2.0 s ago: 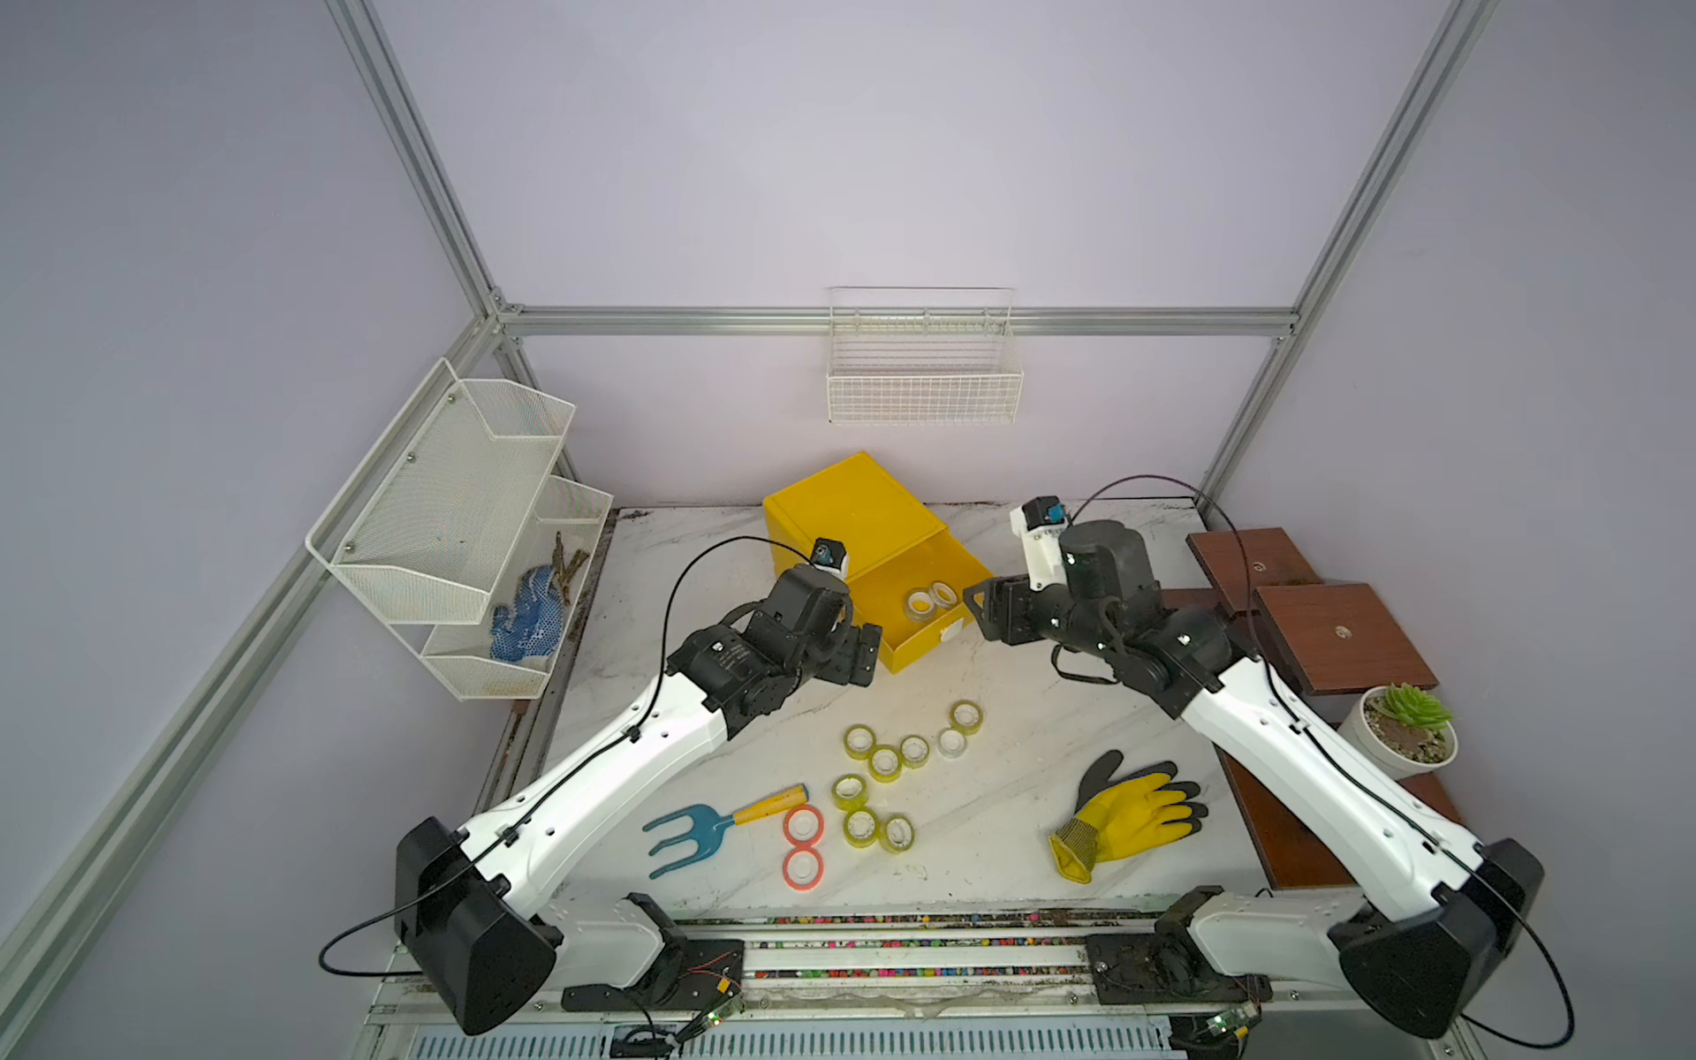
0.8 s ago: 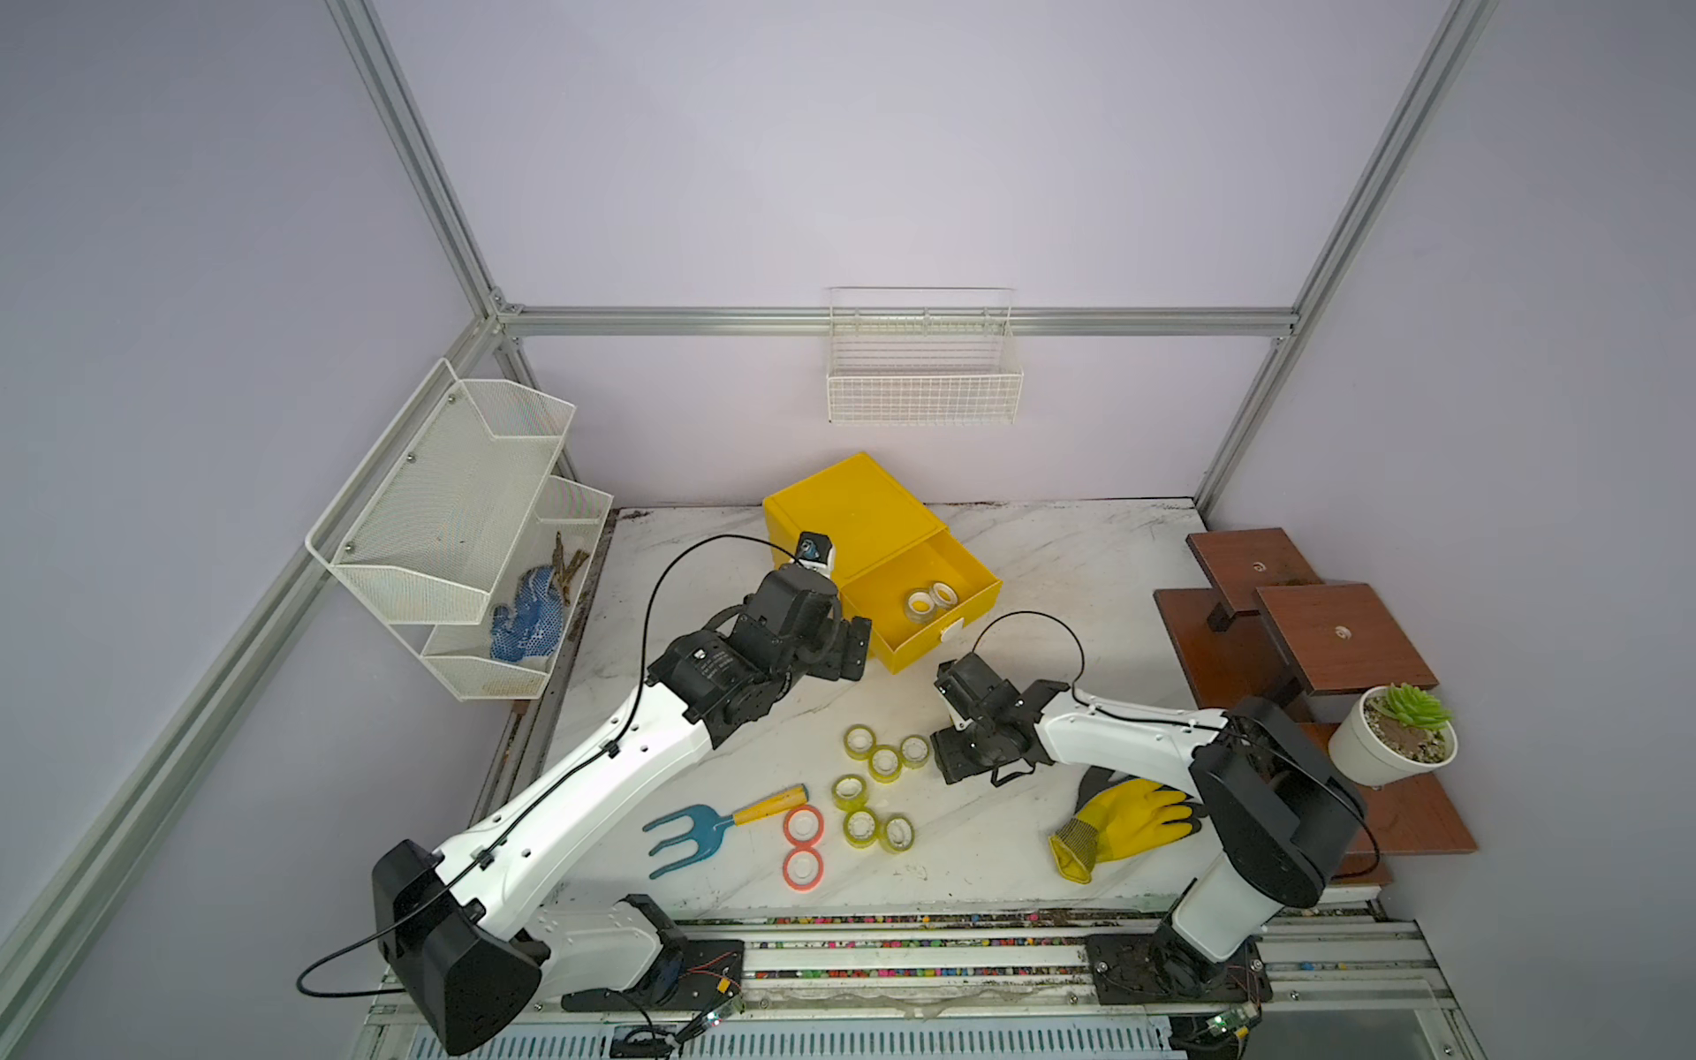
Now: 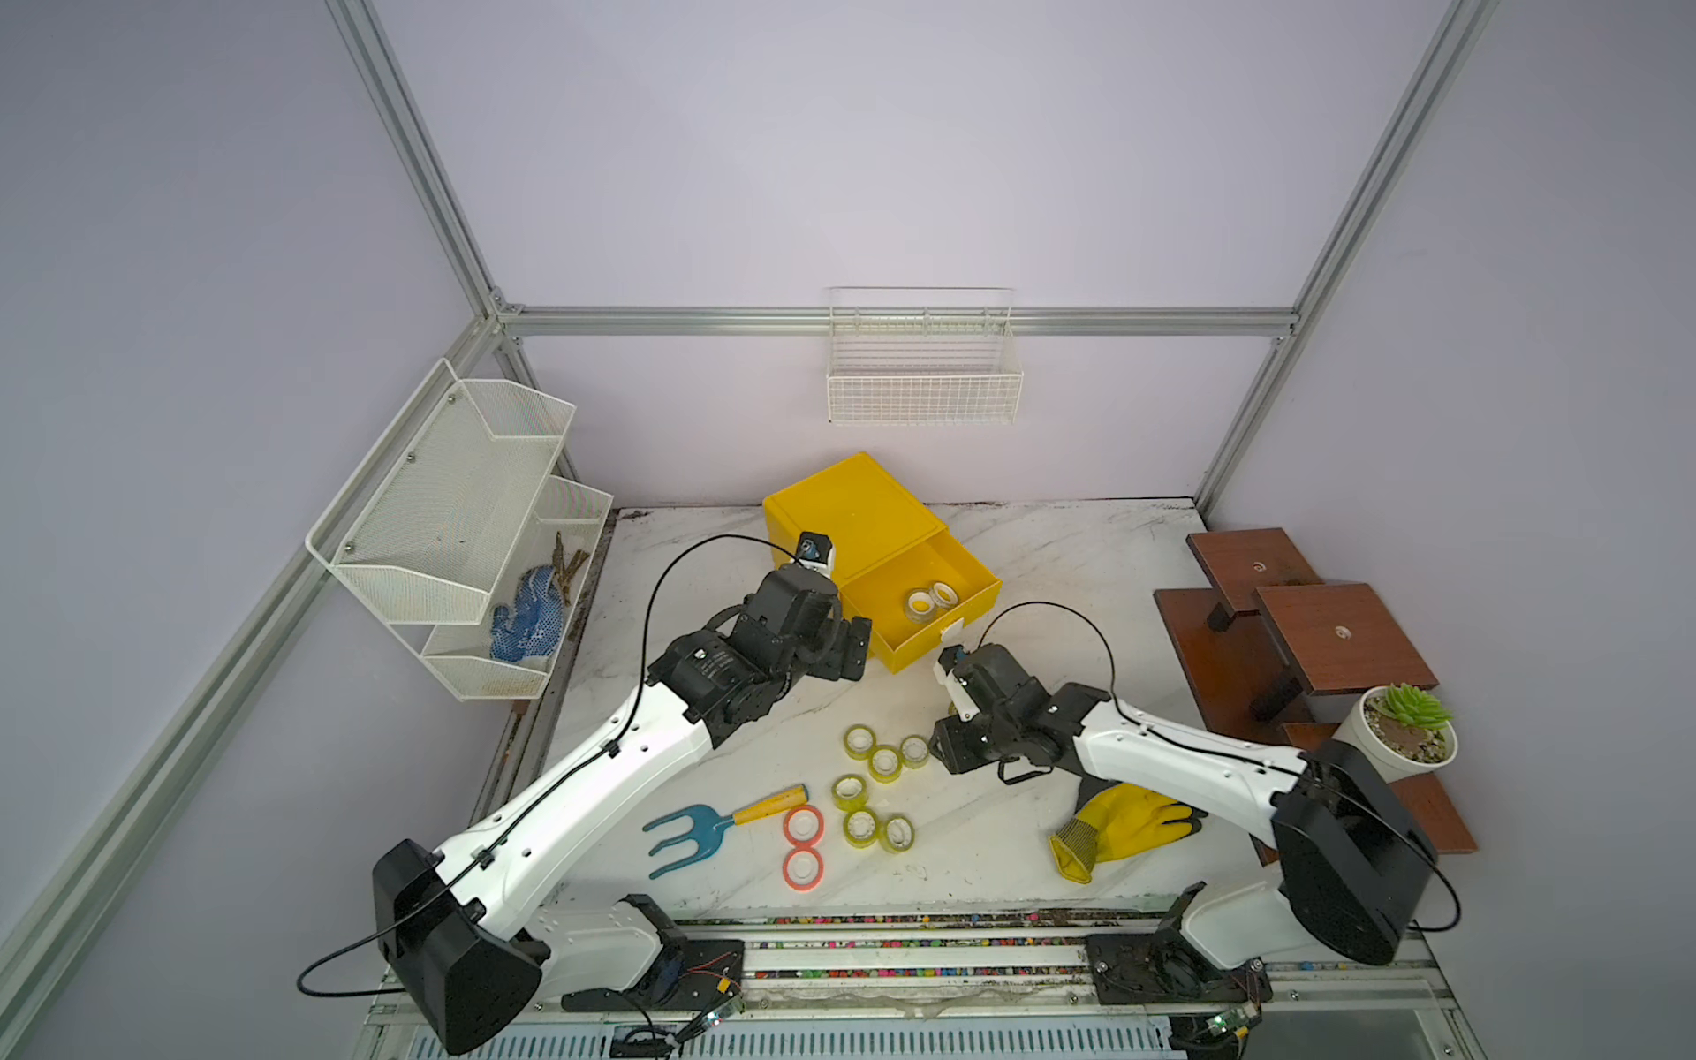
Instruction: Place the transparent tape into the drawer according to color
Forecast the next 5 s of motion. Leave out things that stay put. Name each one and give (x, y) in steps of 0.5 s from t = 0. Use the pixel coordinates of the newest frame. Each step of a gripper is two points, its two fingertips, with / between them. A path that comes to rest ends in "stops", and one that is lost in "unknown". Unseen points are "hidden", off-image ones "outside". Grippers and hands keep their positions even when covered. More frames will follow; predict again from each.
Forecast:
yellow upper drawer: (922, 599) (922, 599) (922, 599) (920, 598) (911, 594) (896, 585) (885, 572) stops
robot's left gripper: (786, 611)/(860, 628) (782, 611)/(856, 627) (770, 607)/(845, 619) (761, 576)/(832, 573) (758, 566)/(826, 559) stops
robot's right gripper: (931, 748)/(955, 740) (919, 632)/(940, 622) (891, 602)/(916, 595) (897, 591)/(933, 582) (951, 633)/(976, 628) (904, 602)/(927, 598) (875, 580)/(897, 578) (889, 597)/(917, 603) (886, 599)/(900, 618) stops

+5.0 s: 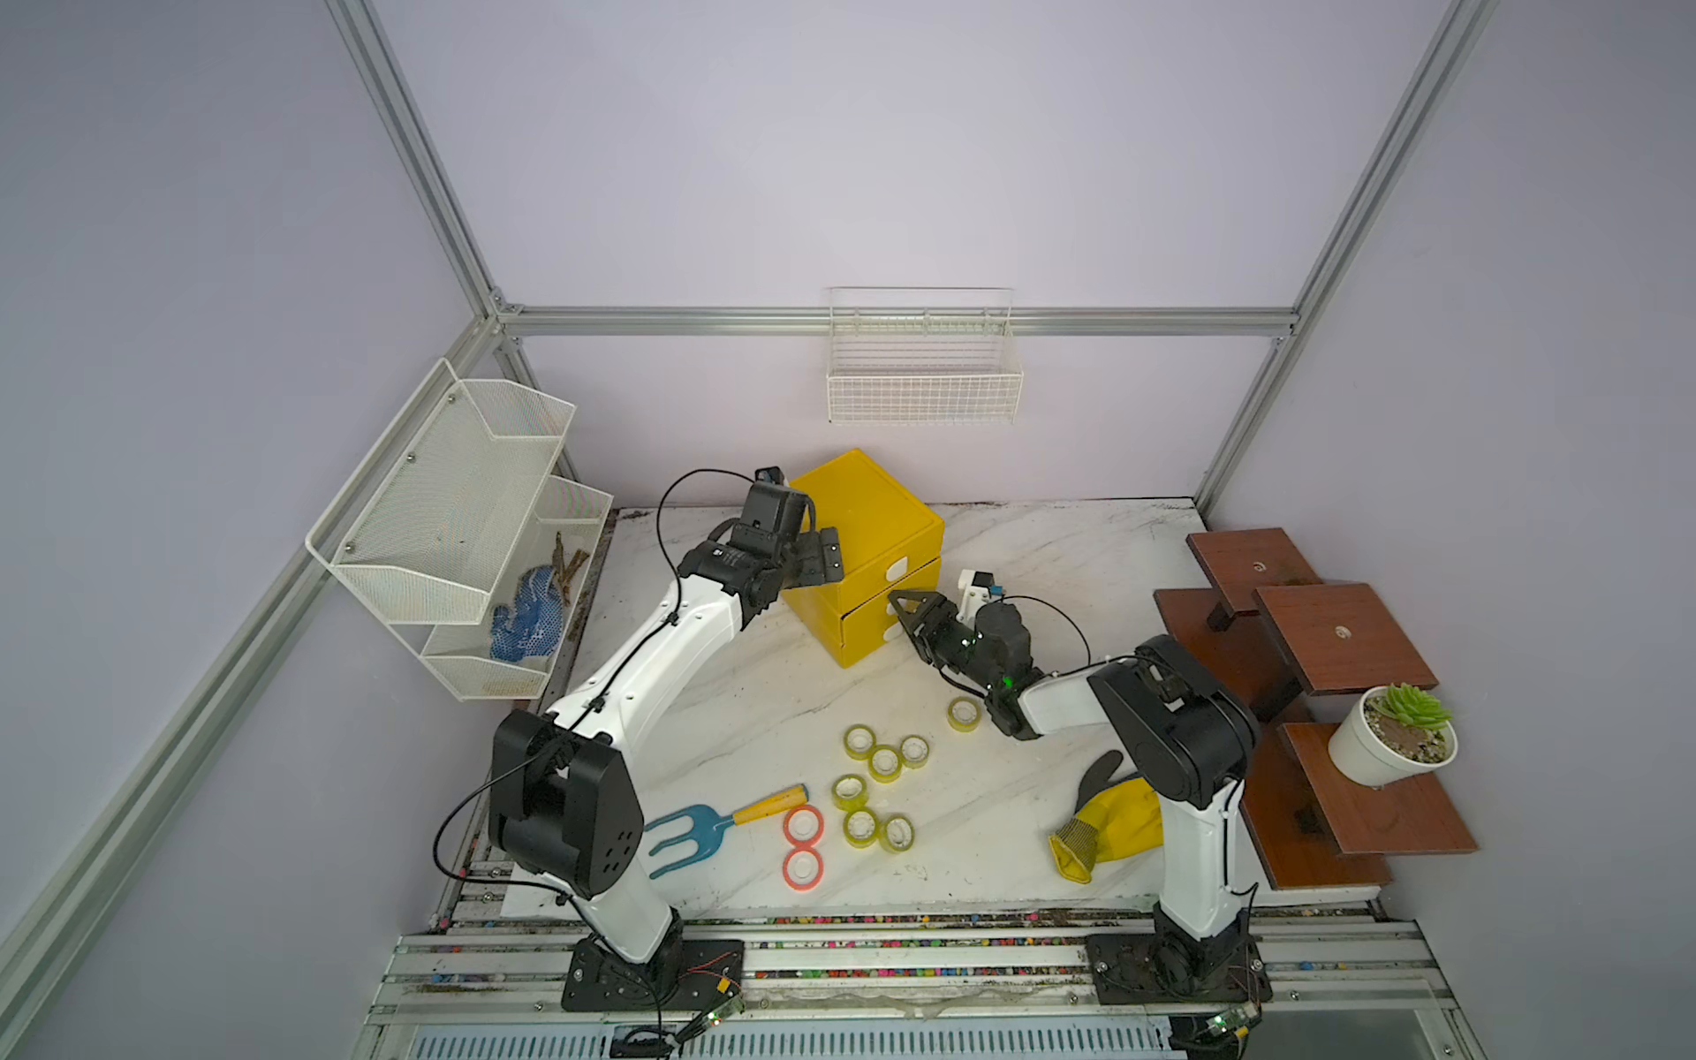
yellow lower drawer: (885, 615) (885, 615) (905, 621) (915, 626) stops
robot's left gripper: (767, 560)/(833, 552) (768, 559)/(833, 550) (769, 559)/(834, 550) (771, 556)/(836, 547) (773, 564)/(838, 556) (745, 593)/(814, 584) (727, 608)/(798, 599) (724, 613)/(795, 603) (725, 626)/(797, 617) stops
robot's right gripper: (891, 595)/(899, 615) (895, 597)/(900, 609) (929, 634)/(931, 647) (946, 647)/(948, 666) (956, 649)/(969, 663) (916, 804)/(949, 786) (884, 858)/(925, 809) (884, 847)/(905, 819) (873, 852)/(907, 807) (876, 856)/(903, 815) (883, 834)/(900, 810)

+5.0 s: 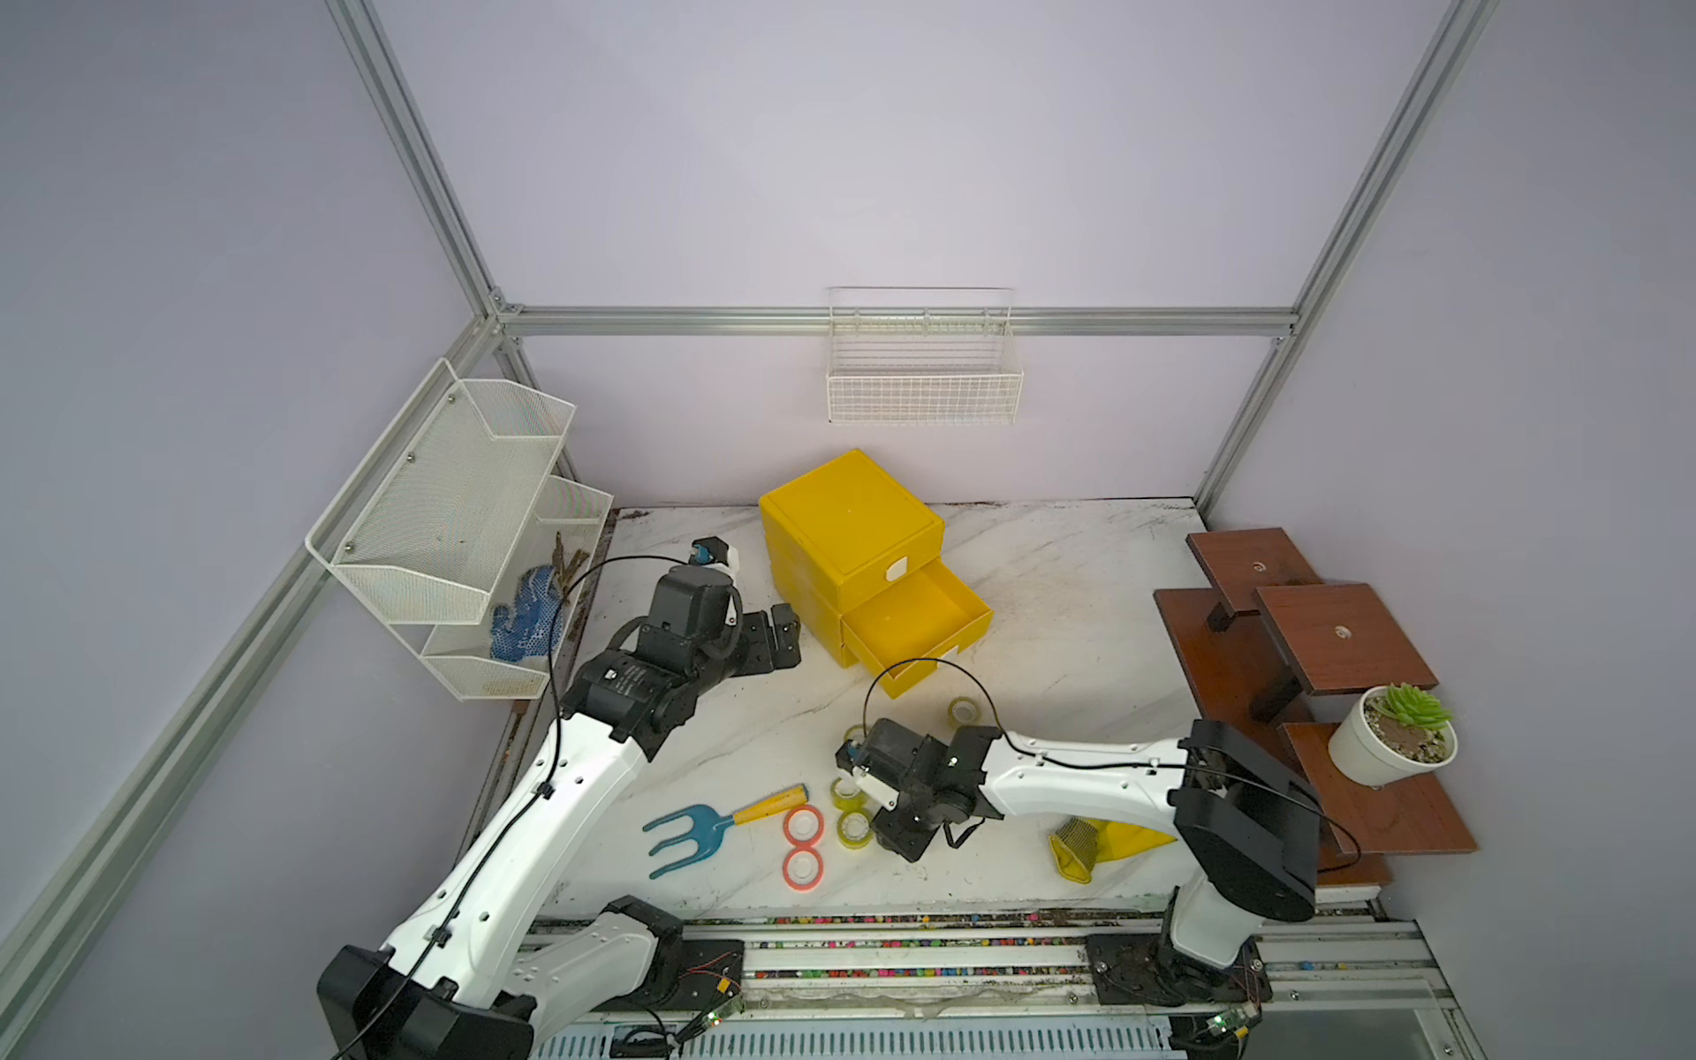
robot's left gripper: (727, 632)/(798, 623) (732, 651)/(801, 643) (752, 660)/(818, 654) (786, 689)/(852, 692) (829, 768)/(886, 787) (825, 790)/(876, 809) (833, 791)/(865, 803) (843, 701)/(876, 713) (900, 623)/(932, 634) (886, 613)/(942, 630) (849, 599)/(922, 618)
robot's right gripper: (883, 840)/(901, 816) (898, 640)/(923, 628) (902, 626)/(931, 618) (894, 612)/(941, 602) (923, 635)/(971, 626) (925, 632)/(974, 624) (929, 630)/(978, 622) (943, 624)/(993, 618) (988, 637)/(1040, 637) (1000, 656)/(1055, 658) (975, 685)/(1028, 684)

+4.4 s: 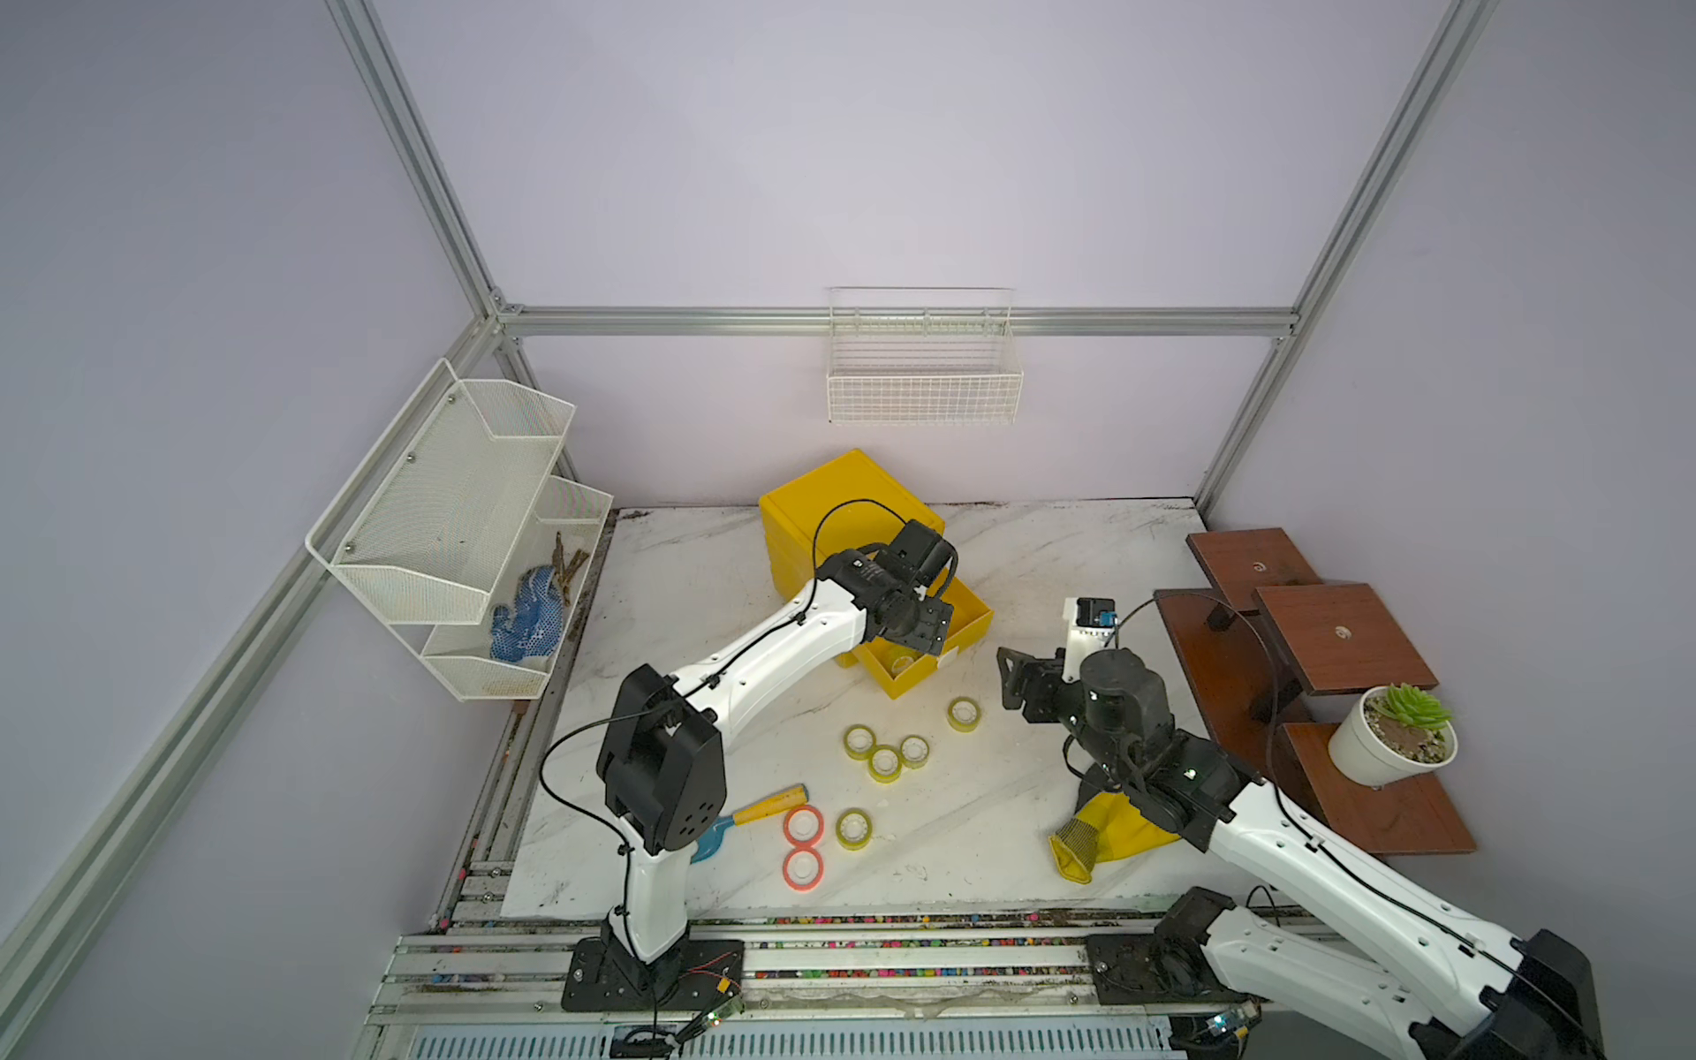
yellow tape roll: (965, 713) hidden hidden hidden hidden (972, 689) (945, 636) hidden hidden (917, 623) (917, 623)
robot's left gripper: (884, 614)/(937, 631) (863, 594)/(935, 613) (768, 683)/(841, 694) (761, 683)/(834, 690) (764, 686)/(836, 692) (764, 686)/(836, 690) (758, 693)/(830, 694) (756, 700)/(829, 701) (766, 712)/(837, 719) (802, 757)/(866, 778) (843, 803)/(893, 833)
robot's right gripper: (1001, 651)/(1056, 653) (979, 680)/(1032, 680) (950, 716)/(1001, 712) (945, 723)/(993, 719) (953, 715)/(988, 712) (961, 707)/(988, 705) (956, 676)/(981, 672) (906, 613)/(933, 610) (898, 602)/(946, 597) (932, 618)/(982, 615) (946, 629)/(998, 628)

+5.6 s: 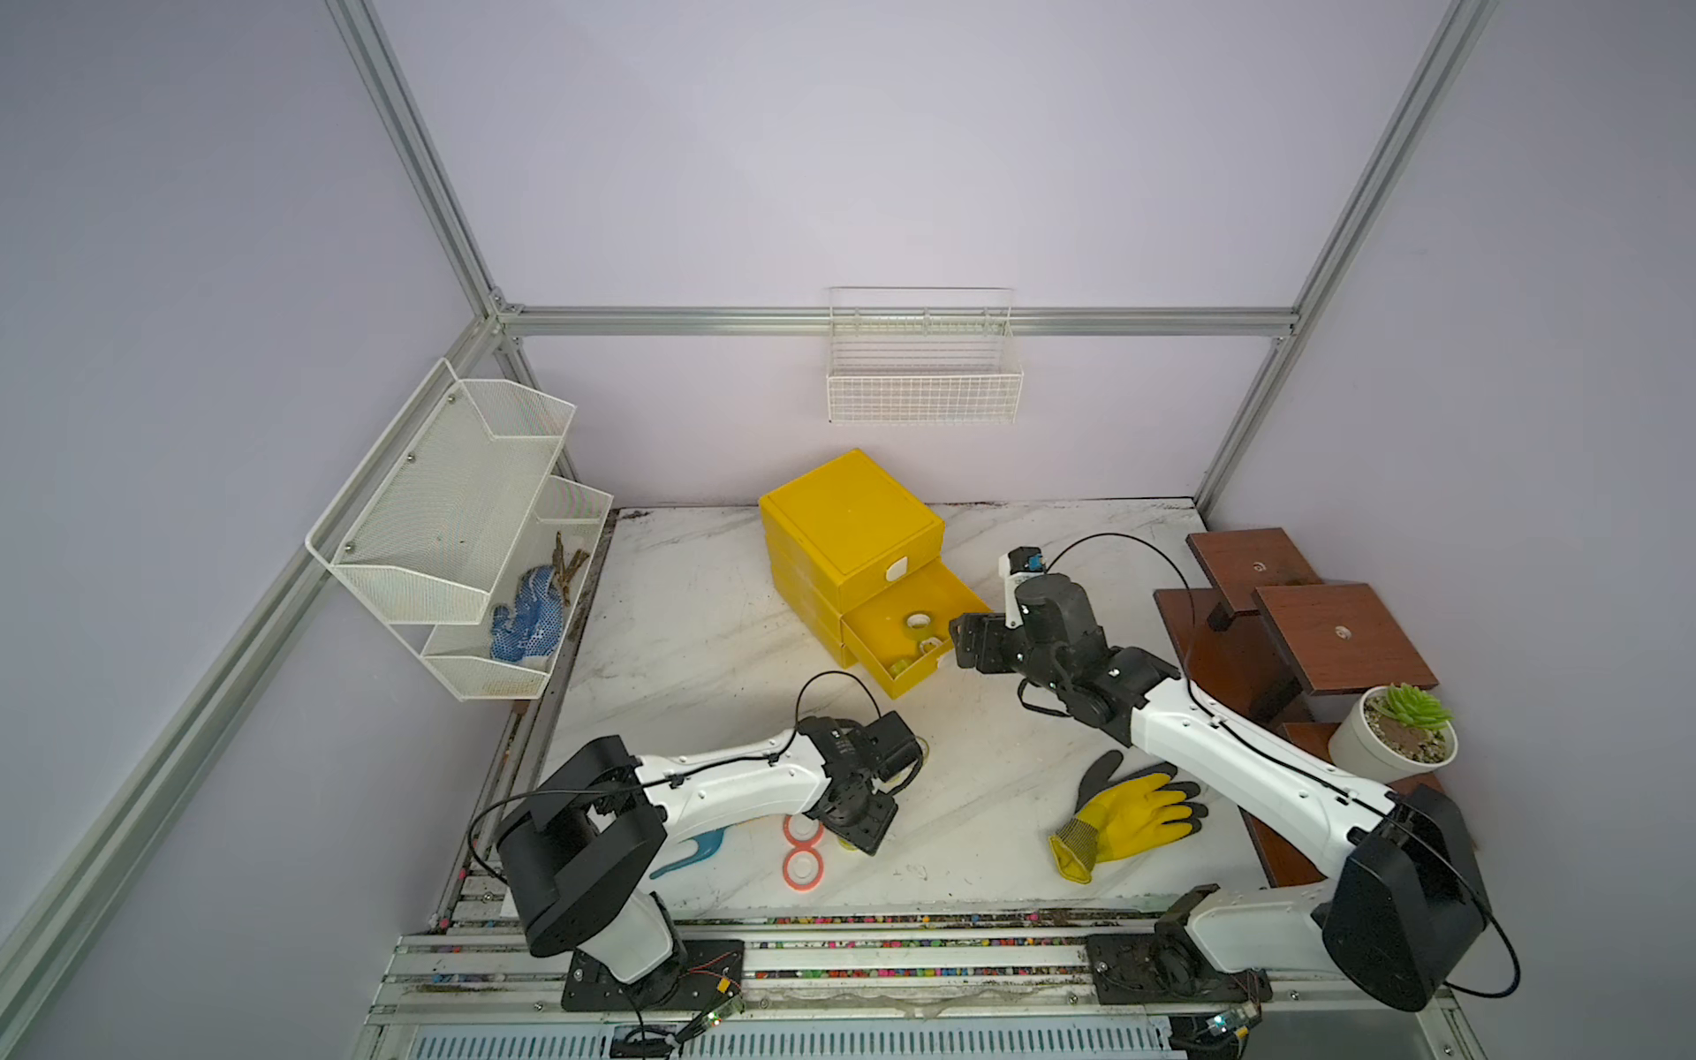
robot's left gripper: (834, 810)/(874, 834) (832, 821)/(871, 844) (847, 792)/(875, 808) (883, 619)/(917, 631) (891, 622)/(934, 639) (870, 605)/(938, 629) (768, 619)/(847, 638) (728, 633)/(810, 645) (723, 637)/(805, 649) stops
robot's right gripper: (952, 624)/(1005, 624) (955, 622)/(1008, 623) (958, 621)/(1011, 622) (975, 617)/(1029, 621) (996, 633)/(1050, 638) (972, 658)/(1020, 654) (912, 763)/(955, 740) (910, 774)/(948, 749) (905, 771)/(940, 749) (914, 775)/(948, 757) (900, 763)/(932, 747)

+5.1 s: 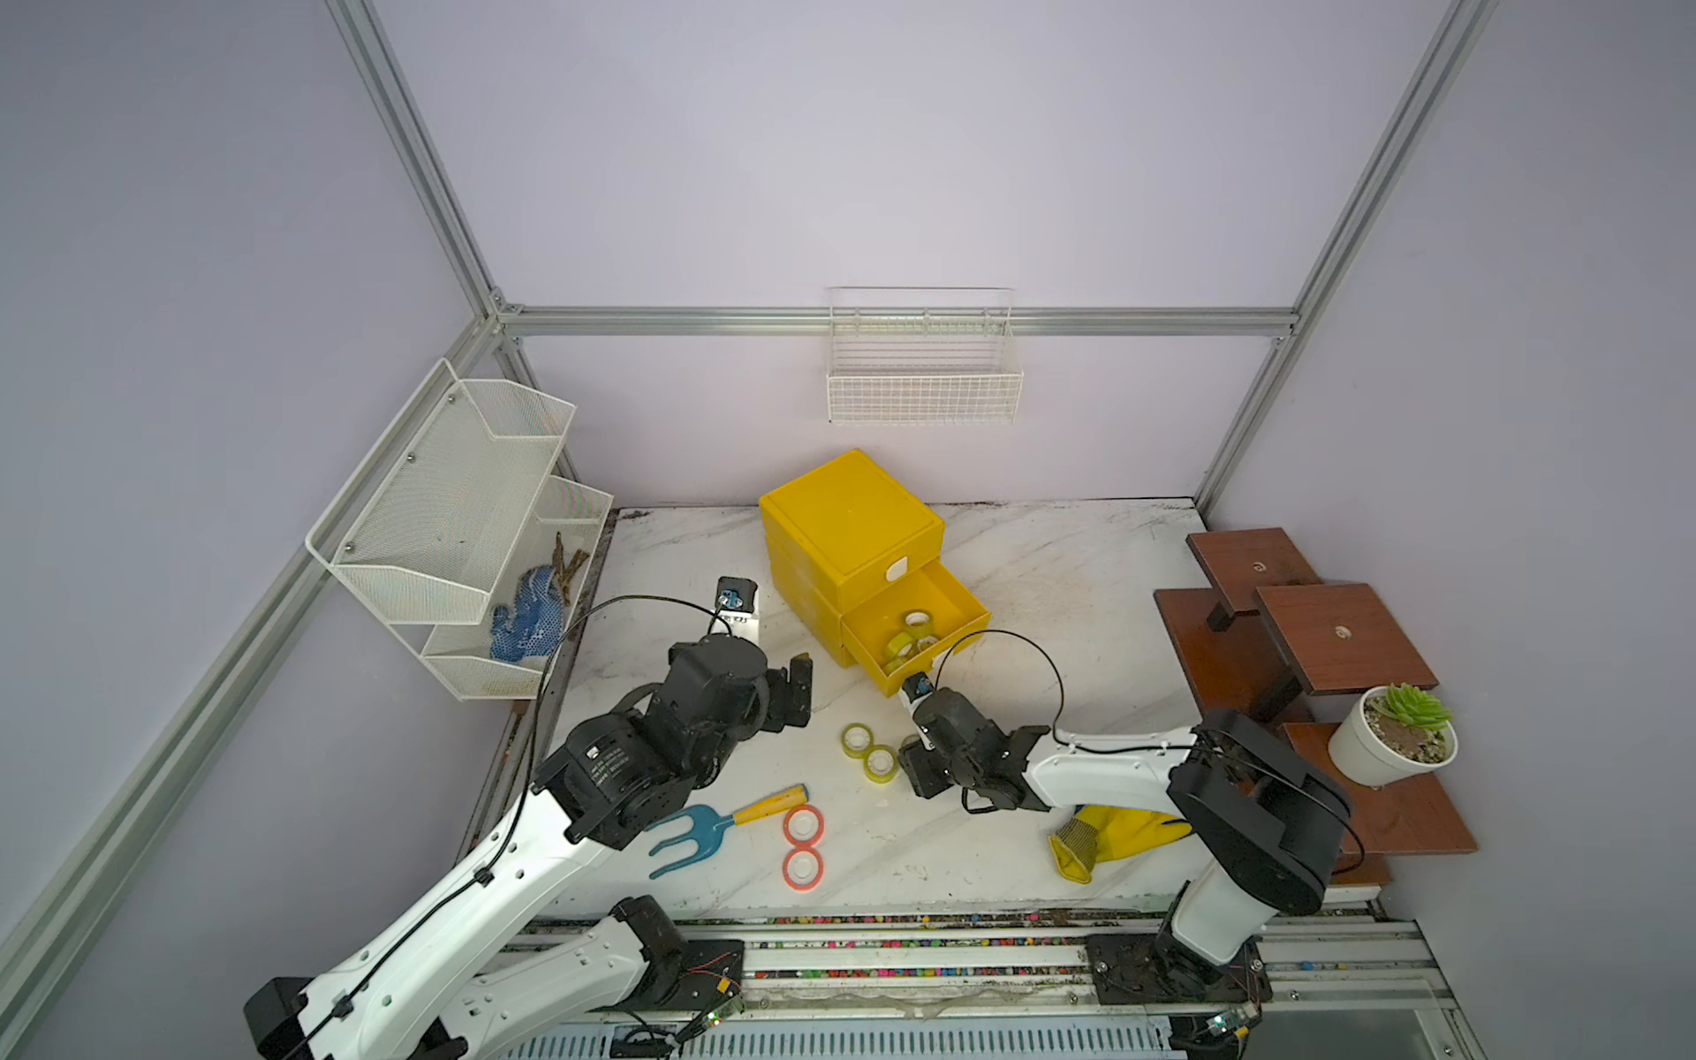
yellow tape roll: (912, 747) hidden hidden hidden (982, 648) (922, 599) hidden hidden (954, 612) stops
robot's left gripper: (724, 647)/(805, 657) (729, 652)/(809, 663) (741, 666)/(818, 677) (760, 696)/(833, 706) (764, 705)/(836, 713) (764, 706)/(837, 714) (766, 708)/(838, 716) (769, 711)/(840, 719) (788, 721)/(857, 732) (815, 738)/(875, 749) (825, 733)/(874, 742)
robot's right gripper: (900, 761)/(931, 746) (912, 753)/(938, 742) (938, 750)/(964, 743) (968, 721)/(995, 717) (967, 652)/(994, 648) (910, 609)/(936, 604) (915, 601)/(949, 597) (909, 591)/(958, 586) (940, 642)/(985, 632) (946, 657)/(990, 647) (952, 653)/(997, 644)

